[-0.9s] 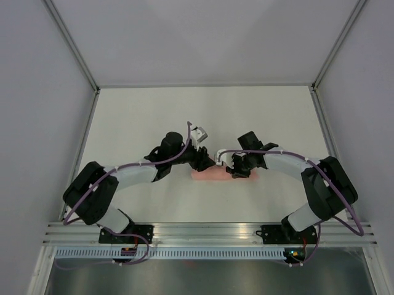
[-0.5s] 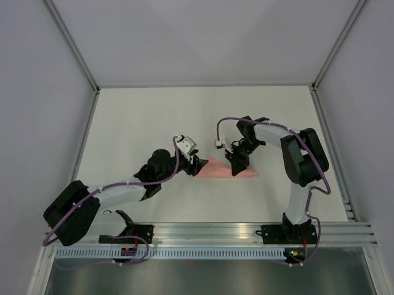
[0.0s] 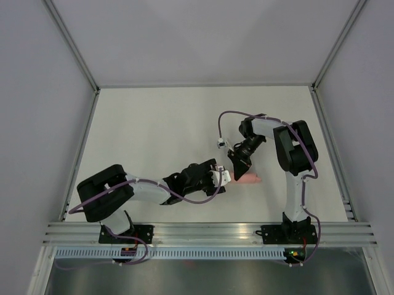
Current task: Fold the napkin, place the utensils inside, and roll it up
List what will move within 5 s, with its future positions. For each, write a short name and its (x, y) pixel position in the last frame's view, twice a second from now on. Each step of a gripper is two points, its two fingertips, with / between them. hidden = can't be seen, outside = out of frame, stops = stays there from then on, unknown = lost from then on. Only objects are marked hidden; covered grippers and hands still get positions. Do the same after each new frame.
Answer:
pink rolled napkin: (228, 175) (230, 176) (232, 177) (234, 177) (234, 176) (234, 175) (234, 175) (233, 172) (230, 168) (224, 163) (221, 159)
robot's left gripper: (217, 166)/(223, 183) (223, 172)/(225, 185) (227, 180)/(227, 182) (229, 180)/(229, 180) (229, 178)/(229, 178) (229, 177)/(229, 177) (229, 177)/(229, 177) (226, 170)/(228, 175) (214, 152)/(220, 157) (187, 129)/(197, 130) (196, 156)/(204, 156)
robot's right gripper: (235, 179)/(235, 178) (237, 182)/(237, 181) (237, 182)/(237, 181) (239, 177)/(239, 172) (247, 164)/(251, 155) (243, 185)/(245, 173) (240, 182)/(242, 171) (240, 175)/(240, 173) (239, 173)/(239, 171) (232, 168)/(232, 166) (226, 165)/(227, 163)

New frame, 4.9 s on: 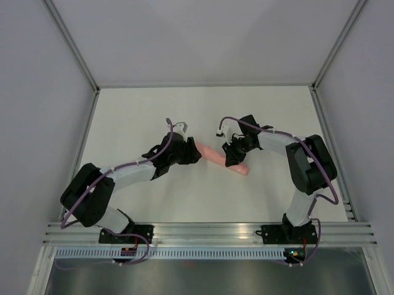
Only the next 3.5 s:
pink rolled napkin: (221, 159) (221, 160) (222, 160) (224, 160) (226, 157) (228, 154) stops
robot's left gripper: (192, 155)/(200, 155) (202, 157)/(211, 155) (205, 153)/(214, 151) (208, 148)/(216, 147) (213, 143)/(222, 142) (219, 138)/(228, 138) (219, 134)/(228, 134) (194, 122)/(205, 123)
robot's right gripper: (227, 165)/(228, 163) (225, 165)/(226, 164) (225, 165)/(226, 164) (229, 170)/(233, 164) (232, 170)/(235, 163) (231, 170)/(234, 163) (235, 158)/(239, 152) (252, 131)/(260, 125)

